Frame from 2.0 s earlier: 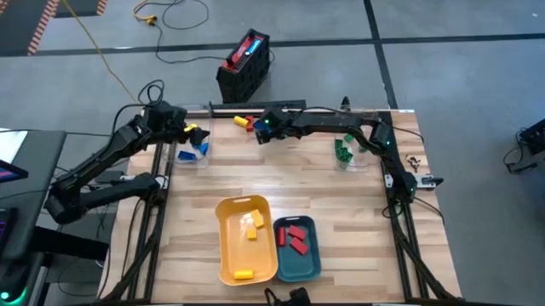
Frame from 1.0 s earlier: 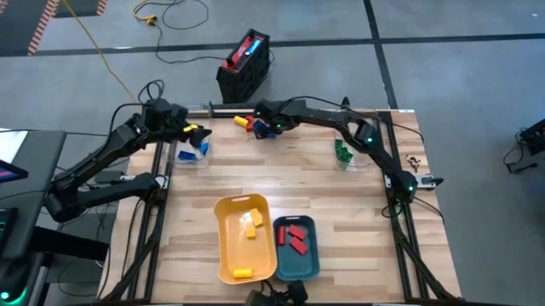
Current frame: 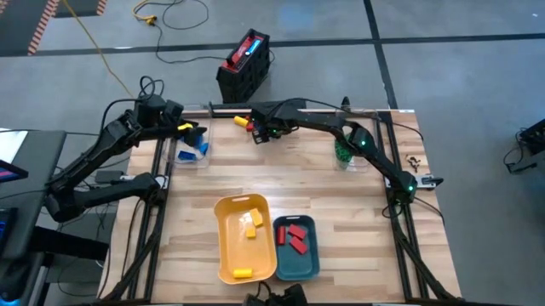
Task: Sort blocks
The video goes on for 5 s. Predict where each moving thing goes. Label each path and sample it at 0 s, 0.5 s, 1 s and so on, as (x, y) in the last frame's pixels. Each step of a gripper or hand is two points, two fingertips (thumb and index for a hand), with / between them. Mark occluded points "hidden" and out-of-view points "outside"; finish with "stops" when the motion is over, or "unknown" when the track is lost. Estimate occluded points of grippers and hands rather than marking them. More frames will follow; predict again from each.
blue rectangular block: hidden (274, 132) (274, 132) (273, 133) (277, 137) (257, 149) stops
robot's left gripper: (199, 124)/(207, 129) (201, 123)/(208, 128) (202, 121)/(209, 127) (202, 121)/(209, 126) (203, 122)/(210, 128) (203, 130)/(209, 137) (204, 131)/(209, 138) (205, 128)/(211, 135) (208, 129)/(213, 137) (229, 138)/(232, 147) (254, 142)/(255, 152)
robot's right gripper: (268, 136)/(280, 132) (269, 130)/(282, 127) (267, 132)/(279, 129) (269, 131)/(276, 130) (272, 137)/(279, 136) (270, 150)/(274, 147) (251, 153)/(258, 140) (248, 148)/(256, 134) (252, 154)/(259, 140) (259, 139)/(266, 124) (268, 141)/(276, 126)

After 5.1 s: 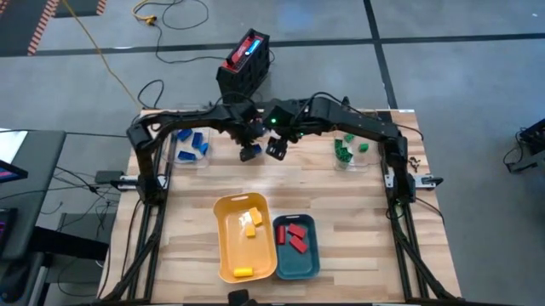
blue rectangular block: (253, 150) (253, 150) (253, 150) (232, 148) (199, 145) (192, 145) stops
hand on the left: outside outside outside outside outside outside outside outside (212, 285)/(199, 264) (210, 280)/(196, 257) (208, 278)/(193, 254)
robot's left gripper: (254, 143)/(256, 153) (255, 142)/(257, 154) (253, 150)/(255, 157) (241, 141)/(244, 147) (196, 137)/(201, 141) (194, 127)/(206, 135) (236, 103)/(242, 113) (240, 117)/(243, 127) (237, 105)/(238, 115) (242, 101)/(241, 110) (240, 116)/(237, 125)
robot's right gripper: (271, 140)/(279, 124) (274, 137)/(282, 121) (271, 141)/(280, 124) (273, 129)/(283, 114) (274, 129)/(284, 113) (273, 130)/(283, 115) (269, 128)/(280, 113) (268, 129)/(280, 114) (268, 129)/(280, 114) (265, 124)/(277, 110) (265, 124)/(277, 110)

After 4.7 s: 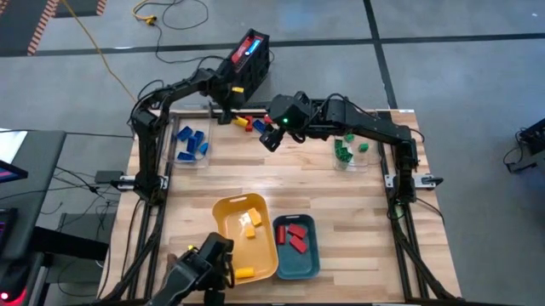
yellow cylinder block: (241, 122) (241, 122) (241, 122) (241, 124) (240, 127) (236, 133) (232, 137) (234, 135) (238, 131) stops
hand on the left: (209, 278)/(194, 255) (207, 278)/(192, 254) (210, 279)/(196, 255) (211, 280)/(197, 256) (212, 282)/(197, 258) (211, 281)/(197, 257) (214, 282)/(199, 257) (210, 287)/(196, 264) (209, 295)/(195, 272) (210, 287)/(193, 261) (213, 288)/(197, 261)
robot's left gripper: (240, 111)/(239, 120) (238, 115)/(236, 124) (241, 114)/(238, 123) (240, 118)/(236, 127) (239, 125)/(236, 131) (237, 115)/(236, 120) (238, 122)/(236, 127) (236, 112)/(235, 118) (230, 122)/(231, 126) (236, 113)/(235, 122) (237, 124)/(231, 134)
robot's right gripper: (265, 124)/(277, 110) (265, 124)/(277, 110) (262, 120)/(274, 107) (261, 121)/(274, 107) (262, 120)/(274, 106) (262, 120)/(275, 106) (263, 118)/(275, 104) (264, 117)/(276, 103) (263, 112)/(274, 98) (266, 114)/(278, 100) (262, 125)/(273, 111)

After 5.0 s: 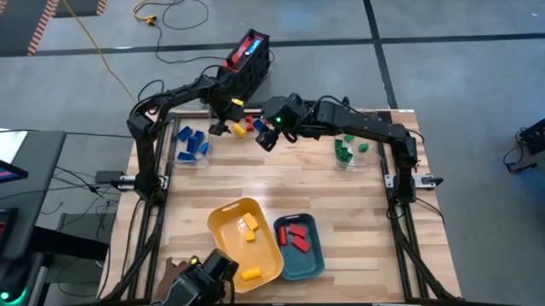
yellow cylinder block: (238, 130) (237, 132) (236, 134) (231, 144) (226, 153) (223, 161) (221, 167) hidden hidden hidden hidden
hand on the left: (213, 288)/(197, 261) (213, 291)/(196, 265) (213, 294)/(196, 269) (210, 301)/(193, 282) outside outside outside outside outside outside outside
robot's left gripper: (237, 124)/(231, 134) (241, 125)/(233, 136) (238, 128)/(232, 138) (235, 126)/(233, 137) (222, 145)/(219, 156) (230, 151)/(224, 164) (224, 163)/(219, 175) (224, 169)/(219, 175) (233, 165)/(229, 171) (239, 173)/(236, 180) (242, 213)/(237, 221)
robot's right gripper: (262, 125)/(273, 111) (259, 127)/(271, 113) (257, 126)/(269, 112) (258, 131)/(268, 116) (263, 130)/(273, 116) (256, 130)/(267, 116) (255, 130)/(266, 116) (254, 129)/(265, 116) (255, 130)/(265, 116) (279, 105)/(293, 93) (275, 130)/(290, 123)

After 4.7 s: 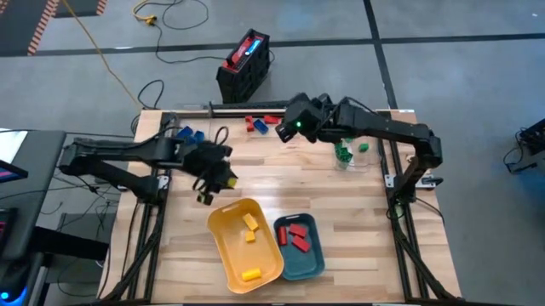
robot's left gripper: (238, 179)/(235, 188) (245, 227)/(240, 235) (247, 225)/(240, 237) (242, 170)/(243, 184) (240, 136)/(245, 144) (245, 118)/(251, 125) (242, 108)/(239, 118) (248, 113)/(241, 122) (249, 105)/(243, 114) (252, 95)/(252, 103) (248, 108)/(246, 114)
robot's right gripper: (285, 115)/(300, 104) (269, 137)/(284, 131) (268, 139)/(283, 133) (274, 125)/(287, 118) (274, 133)/(287, 125) (273, 138)/(285, 128) (279, 117)/(292, 108) (276, 114)/(289, 105) (276, 111)/(289, 102) stops

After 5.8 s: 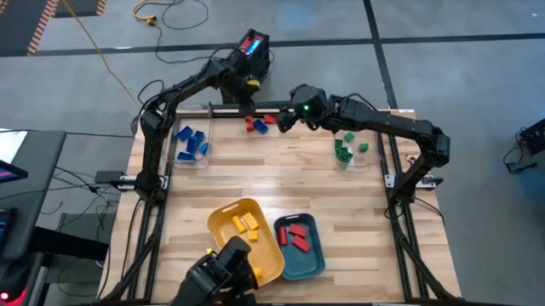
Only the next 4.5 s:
robot's left gripper: (255, 107)/(256, 112) (244, 114)/(247, 117) (233, 115)/(234, 116) (230, 129)/(230, 130) (238, 121)/(241, 126) (243, 114)/(246, 122) (246, 114)/(248, 121) (245, 106)/(247, 112) (245, 107)/(247, 112) (233, 116)/(235, 119)
robot's right gripper: (280, 109)/(294, 100) (280, 109)/(293, 101) (283, 106)/(297, 98) (282, 108)/(296, 100) (282, 109)/(296, 102) (283, 108)/(297, 101) (282, 109)/(296, 102) (280, 112)/(294, 105) (275, 116)/(289, 110) (256, 129)/(266, 121)

